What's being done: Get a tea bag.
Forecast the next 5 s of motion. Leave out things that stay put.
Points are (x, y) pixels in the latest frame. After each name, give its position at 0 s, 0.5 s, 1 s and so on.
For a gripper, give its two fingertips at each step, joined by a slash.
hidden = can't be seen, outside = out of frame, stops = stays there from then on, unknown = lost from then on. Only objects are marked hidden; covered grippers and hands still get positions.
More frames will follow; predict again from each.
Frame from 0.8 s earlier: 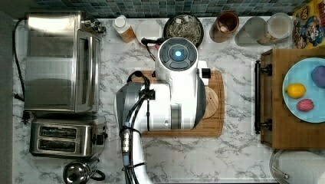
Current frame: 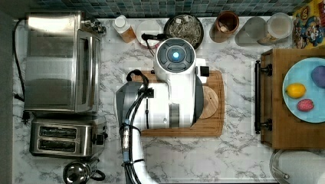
gripper: (174, 85)/(170, 81) (180, 71)/(176, 67) (187, 68)/(173, 51) (187, 66)/(173, 46) (189, 44)/(175, 23) (197, 40)/(183, 19) (199, 43)/(186, 22) (193, 36)/(184, 20) (192, 30)/(189, 25) (192, 29)/(190, 25) (192, 26)/(189, 22)

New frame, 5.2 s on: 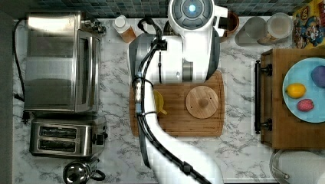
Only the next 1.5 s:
gripper: (190, 28)/(187, 23) (183, 44)/(179, 39) (181, 61)/(178, 57) (180, 76)/(177, 73)

